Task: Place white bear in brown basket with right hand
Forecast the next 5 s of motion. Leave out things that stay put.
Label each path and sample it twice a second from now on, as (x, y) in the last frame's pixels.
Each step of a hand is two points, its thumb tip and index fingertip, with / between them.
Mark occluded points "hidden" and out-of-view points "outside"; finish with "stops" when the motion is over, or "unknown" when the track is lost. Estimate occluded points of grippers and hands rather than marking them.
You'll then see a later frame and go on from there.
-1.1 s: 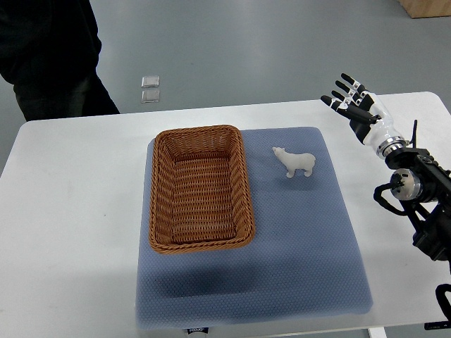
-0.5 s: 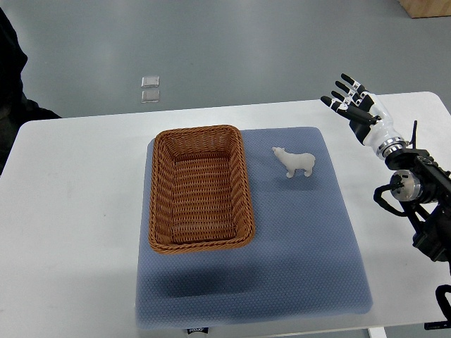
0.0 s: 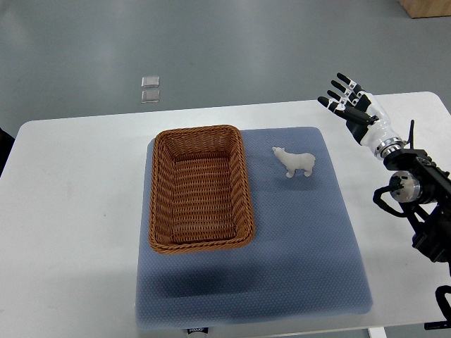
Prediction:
white toy bear: (295, 162) (295, 162) (295, 162) (295, 162) (295, 162) (295, 162) (295, 162) (277, 151) (256, 138) (220, 154) (206, 184)
white and black robot hand: (319, 99)/(328, 92) (315, 100)/(324, 92) (311, 104)/(319, 92) (302, 120)/(310, 102) (296, 154)/(295, 121) (302, 175)/(288, 134) (303, 176)/(288, 147) (287, 163)/(274, 138) (267, 145)/(257, 122) (234, 157)/(218, 138) (221, 178)/(194, 158)

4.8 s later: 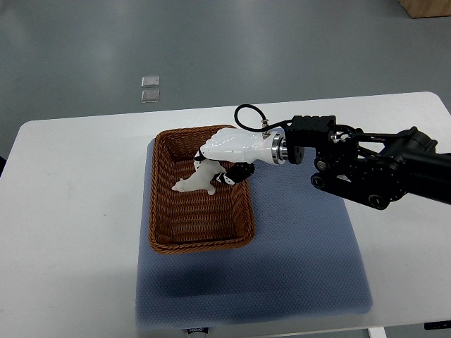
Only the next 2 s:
white toy bear: (200, 178) (213, 194) (212, 192) stops
white and black robot hand: (216, 177)/(196, 163) (229, 179)/(192, 151) (237, 127)/(215, 88) (274, 98)/(279, 77) (302, 92)/(313, 86)

